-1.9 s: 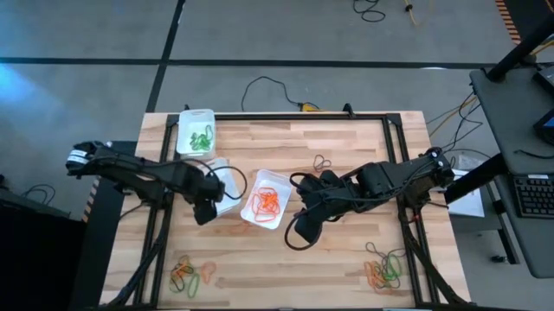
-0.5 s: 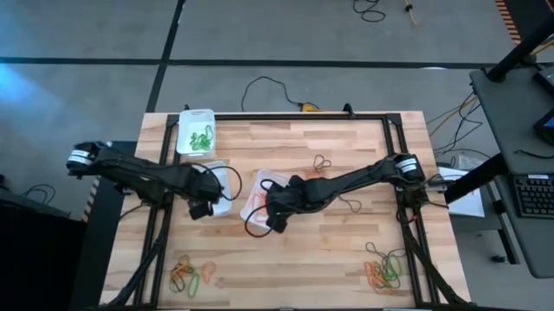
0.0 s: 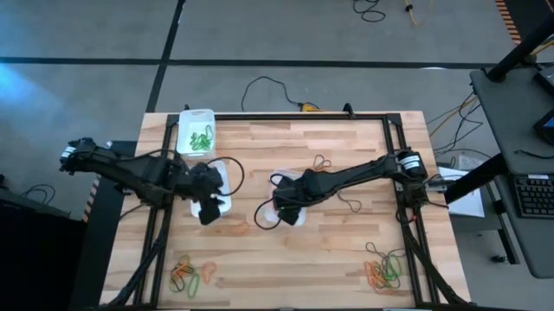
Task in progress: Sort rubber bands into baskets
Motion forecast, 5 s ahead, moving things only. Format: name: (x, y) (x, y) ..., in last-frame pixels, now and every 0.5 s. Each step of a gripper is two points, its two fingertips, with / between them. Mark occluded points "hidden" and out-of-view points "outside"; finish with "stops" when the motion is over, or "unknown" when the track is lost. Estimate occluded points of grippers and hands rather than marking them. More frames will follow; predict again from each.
orange rubber band: (317, 175) hidden hidden hidden hidden hidden (288, 196) stops
robot's left gripper: (221, 194)/(224, 203) (242, 228)/(243, 238) (244, 241)/(245, 250) (240, 239)/(242, 248) (239, 238)/(240, 247) (230, 233)/(231, 243) (237, 231)/(236, 242) (235, 238)/(234, 249) (226, 234)/(228, 244) (239, 231)/(239, 231) (243, 222)/(247, 234)
robot's right gripper: (291, 202)/(297, 193) (321, 177)/(331, 171) (319, 172)/(329, 171) (322, 173)/(325, 173) (324, 171)/(324, 171) (321, 166)/(321, 166) (308, 179)/(308, 179) (286, 197)/(286, 197) (281, 205)/(286, 199) (277, 219)/(283, 207) (282, 221)/(288, 208)

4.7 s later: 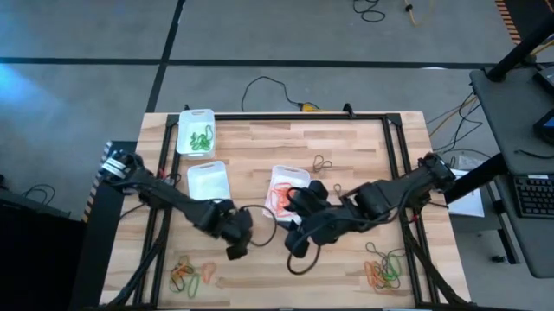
robot's left gripper: (240, 229)/(242, 233) (243, 220)/(247, 233) (246, 218)/(248, 230) (245, 216)/(247, 229) (246, 224)/(246, 225) (253, 240)/(253, 240) (291, 255)/(291, 255) (300, 267)/(300, 268) (276, 251)/(274, 262) (265, 245)/(266, 258) (269, 247)/(271, 259)
robot's right gripper: (278, 222)/(284, 209) (283, 220)/(290, 208) (284, 220)/(290, 208) (287, 219)/(293, 207) (284, 211)/(291, 200) (285, 214)/(292, 202) (305, 260)/(309, 245) (325, 283)/(331, 270) (301, 266)/(304, 254) (300, 260)/(302, 248) (304, 261)/(305, 254)

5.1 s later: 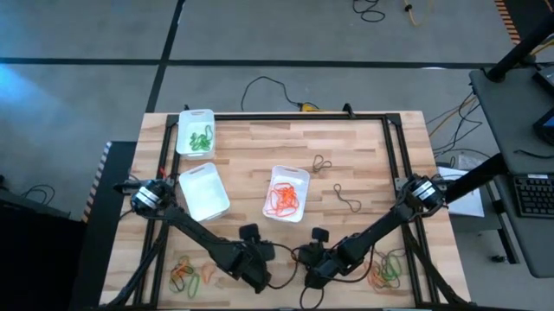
orange rubber band: (208, 272) (208, 272) (208, 272) (208, 272) hidden hidden hidden (280, 262) stops
robot's left gripper: (264, 243)/(267, 255) (238, 228)/(242, 240) (219, 271)/(219, 284) (210, 278)/(213, 291) (205, 254)/(210, 263) (206, 259)/(208, 262) (249, 259)/(249, 259) (285, 258)/(285, 259) (271, 255)/(274, 263) (256, 243)/(261, 255) (236, 243)/(241, 254)
robot's right gripper: (304, 260)/(305, 255) (285, 244)/(285, 244) (281, 193)/(281, 193) (291, 193)/(293, 190) (271, 199)/(277, 188) (276, 193)/(282, 182) (296, 262)/(298, 250) (304, 279)/(308, 265) (286, 272)/(289, 257) (276, 270)/(279, 255) (279, 260)/(280, 257)

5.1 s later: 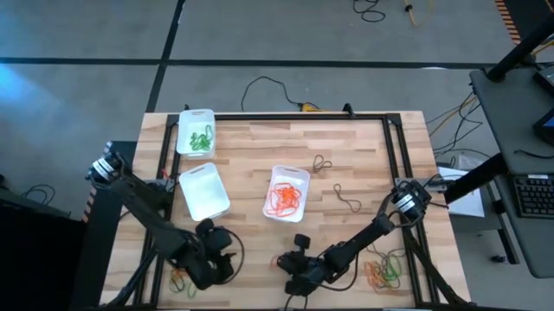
orange rubber band: (278, 263) (274, 221) hidden hidden (282, 200) stops
orange rubber band: (181, 272) hidden hidden hidden hidden hidden hidden (280, 257) (282, 262) (284, 267) (284, 268)
black rubber band: (178, 280) (178, 280) hidden hidden hidden hidden hidden (278, 262) (282, 266) (287, 271) (287, 271)
green rubber band: (181, 273) hidden hidden hidden hidden hidden hidden (209, 268) (209, 268) (209, 268) hidden
robot's left gripper: (230, 242)/(236, 253) (229, 254)/(233, 266) (222, 275)/(226, 286) (222, 275)/(226, 286) (188, 262)/(193, 274) (181, 259)/(186, 270) (194, 270)/(195, 273) (269, 256)/(269, 256) (294, 263)/(294, 266) (262, 245)/(265, 254) (238, 252)/(242, 259)
robot's right gripper: (279, 258)/(279, 258) (270, 224)/(270, 224) (278, 190)/(278, 189) (284, 196)/(288, 192) (275, 194)/(280, 185) (276, 200)/(281, 192) (281, 223)/(283, 215) (303, 261)/(303, 256) (312, 279)/(313, 271) (297, 270)/(300, 260) (282, 261)/(284, 252)

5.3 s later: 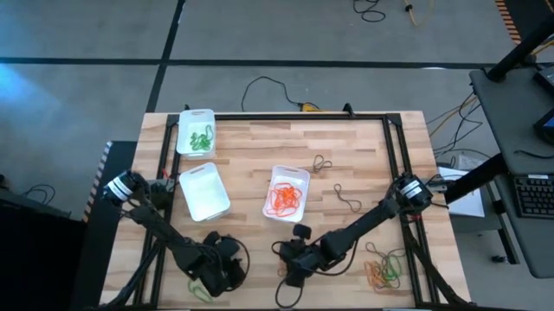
orange rubber band: (284, 269) (284, 269) (283, 269) (283, 269) hidden hidden hidden (289, 204) (288, 202) stops
robot's left gripper: (236, 254)/(241, 261) (237, 254)/(242, 261) (237, 255)/(242, 262) (238, 254)/(243, 261) (239, 255)/(243, 262) (239, 256)/(244, 263) (240, 258)/(245, 265) (246, 265)/(250, 272) (246, 269)/(250, 276) (248, 267)/(252, 274) (249, 265)/(253, 272)
robot's right gripper: (283, 258)/(284, 253) (286, 259)/(286, 255) (283, 265)/(284, 261) (282, 267)/(283, 260) (279, 268)/(279, 262) (279, 272)/(279, 269) (277, 273)/(277, 272) (285, 207)/(285, 207) (285, 190)/(286, 189) (277, 190)/(281, 182) (270, 252)/(269, 241)

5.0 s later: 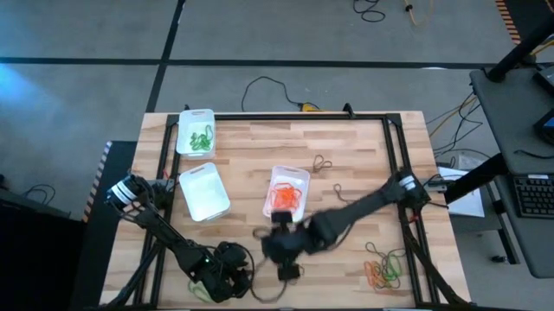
orange rubber band: (374, 276) (374, 276) (374, 276) (374, 276) (374, 276) (374, 276) (374, 276) (374, 276) (374, 276) (374, 276) (358, 278)
robot's right gripper: (270, 252)/(269, 241) (281, 267)/(280, 258) (281, 263)/(281, 259) (280, 253)/(279, 253) (274, 192)/(274, 192) (291, 202)/(291, 202) (285, 210)/(287, 201) (333, 281)/(337, 272) (373, 275)/(378, 268) (372, 277)/(374, 272) (332, 264)/(332, 263)

